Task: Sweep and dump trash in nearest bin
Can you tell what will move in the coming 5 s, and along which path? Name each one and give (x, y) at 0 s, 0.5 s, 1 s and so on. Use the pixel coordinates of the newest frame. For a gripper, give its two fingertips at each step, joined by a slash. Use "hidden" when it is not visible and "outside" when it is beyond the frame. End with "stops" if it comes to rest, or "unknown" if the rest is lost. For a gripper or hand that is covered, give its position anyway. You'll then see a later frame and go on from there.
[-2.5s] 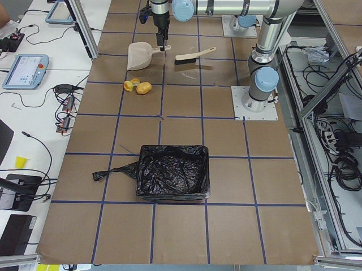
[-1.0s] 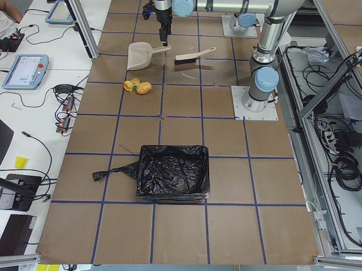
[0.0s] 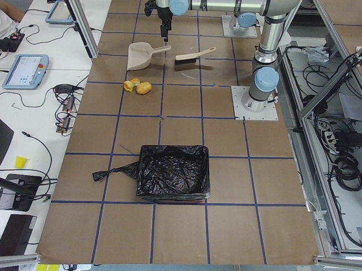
robot's left gripper: (166, 42)/(169, 31) (164, 42)/(168, 32) (162, 51)/(164, 41) (163, 53)/(165, 44) (164, 52)/(165, 48) (163, 49)/(164, 46) (163, 48)/(164, 45) (160, 46)/(162, 43) (158, 45)/(160, 42) (157, 44)/(159, 41) (154, 46)/(156, 43)

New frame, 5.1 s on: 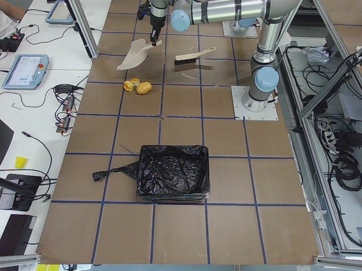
beige dustpan: (137, 54) (138, 74) (139, 95) (140, 105) stops
hand brush with black bristles: (192, 57) (192, 57) (192, 57) (192, 57) (192, 57) (192, 57) (192, 57) (192, 57) (192, 58) (186, 53) (179, 47)
robot's left gripper: (154, 47)/(156, 44) (152, 62)/(155, 58) (151, 88)/(155, 85) (157, 106)/(162, 102) (161, 113)/(167, 110) (154, 116)/(160, 114) (150, 117)/(156, 115) (149, 119)/(155, 117) (150, 120)/(155, 118) stops
robot's right gripper: outside outside outside (176, 7)/(175, 1) (195, 30)/(191, 23) (208, 47)/(202, 40) (209, 52)/(203, 45) (211, 54)/(205, 48) (210, 56)/(205, 51) (207, 55)/(205, 53) (197, 47)/(196, 45)

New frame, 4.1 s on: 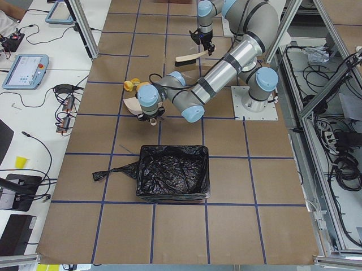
hand brush with black bristles: (192, 58) (185, 52) (177, 46) (169, 41) (161, 47) (153, 58) (150, 63) (147, 67) (147, 72) (151, 79) (155, 85)
pale yellow chunk: (135, 82) (135, 82) (135, 82) (135, 82) (135, 82) (135, 82) (135, 82) (135, 82) (134, 83) (132, 87) (129, 92)
robot's right gripper: (209, 56)/(205, 52) (206, 54)/(204, 52) (195, 45)/(194, 43) (185, 41)/(185, 39) (173, 47)/(174, 45) (169, 60)/(170, 57) (168, 62)/(168, 59) (165, 65)/(165, 62) (162, 72)/(161, 69) (165, 81)/(164, 78) (174, 89)/(172, 86)

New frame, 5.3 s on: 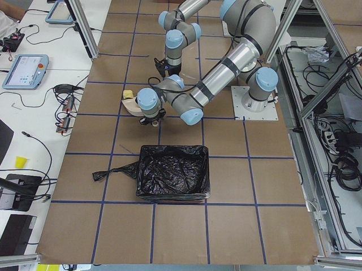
beige dustpan: (141, 107) (141, 107) (141, 107) (141, 107) (141, 107) (141, 105) (141, 104) (140, 104) (140, 106) (159, 127) (177, 147)
hand brush with black bristles: (157, 89) (142, 71) (131, 73) (134, 82) (141, 93) (142, 87) (143, 79) (160, 62) (175, 46) (178, 49) (181, 51)
orange-brown potato-shaped lump: hidden hidden hidden hidden hidden hidden hidden hidden (150, 106) (170, 125) (189, 144)
small golden bread piece: hidden hidden hidden hidden hidden hidden (130, 99) (127, 102) (126, 107) (144, 130) (162, 152)
pale yellow chunk: (128, 94) (128, 94) (128, 94) (129, 98) (131, 102) (134, 102) (137, 102) (136, 105) (136, 109) (155, 131) (173, 152)
robot's left gripper: (152, 123)/(157, 121) (152, 124)/(157, 121) (152, 124)/(157, 122) (152, 123)/(157, 121) (152, 123)/(157, 120) (152, 123)/(157, 120) (151, 119)/(156, 116) (150, 117)/(155, 114) (158, 127)/(163, 123) (184, 147)/(188, 141) (212, 167)/(216, 161)
robot's right gripper: (175, 87)/(173, 84) (159, 66)/(158, 63) (147, 72)/(146, 69) (150, 80)/(148, 77) (160, 87)/(158, 85) (166, 88)/(163, 85) (163, 71)/(161, 68) (172, 47)/(171, 44) (192, 43)/(191, 41) (198, 49)/(197, 46) (200, 50)/(199, 48)

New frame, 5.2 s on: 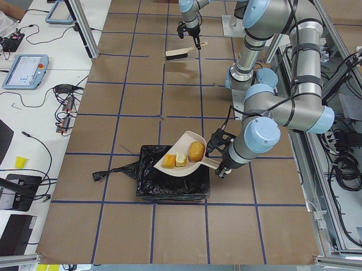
beige dustpan: (184, 155) (193, 166) (197, 170) (201, 173) (198, 171) (183, 154) (161, 124) (139, 94) (130, 77) (128, 68) (126, 58)
orange-brown potato-shaped lump: (196, 151) (192, 149) (177, 162) (161, 176) (152, 184) stops
small golden bread piece: (169, 161) (177, 171) (176, 169) (174, 166) stops
pale yellow chunk: (180, 160) (189, 169) (188, 167) (185, 165) stops
robot's left gripper: (219, 172)/(223, 166) (227, 179)/(231, 172) (229, 180)/(233, 173) (232, 181)/(236, 174) (229, 175)/(234, 169) (201, 151)/(207, 146) (165, 116)/(172, 112) (151, 88)/(156, 85) (145, 69)/(149, 66) (143, 59)/(146, 56) (144, 55)/(147, 52)
robot's right gripper: (198, 50)/(198, 47) (195, 53)/(195, 50) (195, 54)/(195, 52) (194, 55)/(194, 52) (193, 55)/(192, 46) (180, 36)/(180, 28) (176, 4)/outside outside stops

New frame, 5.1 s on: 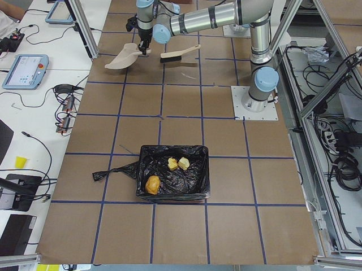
beige dustpan: (126, 57) (130, 54) (133, 54) (135, 53) (136, 53) stops
robot's left gripper: (145, 55)/(147, 51) (149, 50)/(150, 47) (153, 50)/(154, 47) (155, 49)/(156, 45) (156, 48)/(157, 44) (158, 49)/(161, 41) (159, 45)/(161, 36) (163, 38)/(166, 28) (166, 39)/(167, 28) (167, 43)/(168, 32) (168, 43)/(168, 32)

